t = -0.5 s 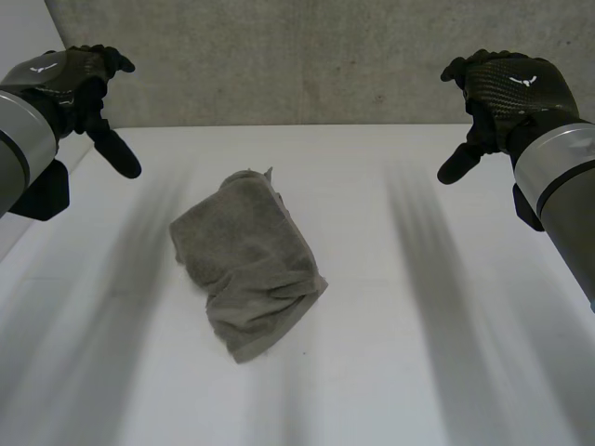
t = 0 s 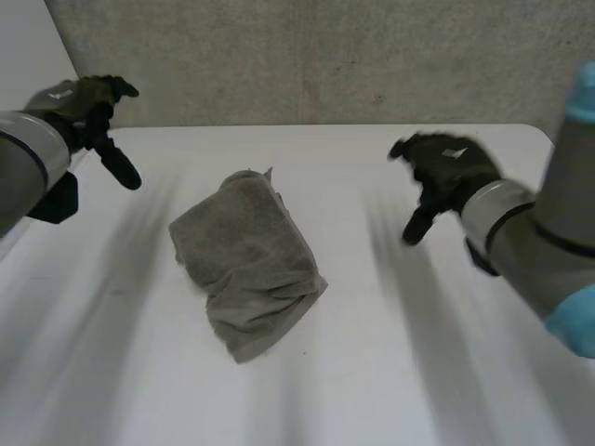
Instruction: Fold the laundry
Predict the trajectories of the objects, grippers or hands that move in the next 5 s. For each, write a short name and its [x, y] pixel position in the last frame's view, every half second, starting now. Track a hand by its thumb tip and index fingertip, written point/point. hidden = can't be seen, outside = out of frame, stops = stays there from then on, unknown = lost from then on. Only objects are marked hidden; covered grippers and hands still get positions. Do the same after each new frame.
gray towel: [249, 262] [288, 272] [327, 282] [365, 292] [350, 254] [407, 270] [401, 277] [364, 271] [328, 265] [313, 262] [313, 262]
left hand: [135, 184]/[137, 94] [199, 248]/[208, 163] [263, 312]/[279, 231] [327, 375]/[351, 300] [280, 280]/[292, 210] [321, 281]/[341, 217] [337, 270]/[358, 226] [284, 298]/[305, 248] [231, 326]/[252, 271] [222, 319]/[245, 271] [242, 288]/[270, 256]
right hand: [409, 240]/[391, 156] [423, 222]/[408, 162] [437, 204]/[424, 167] [451, 187]/[441, 173] [458, 111]/[440, 98] [473, 92]/[454, 74] [460, 108]/[440, 92] [442, 188]/[422, 171] [423, 269]/[404, 249] [415, 302]/[396, 282] [414, 303]/[394, 283]

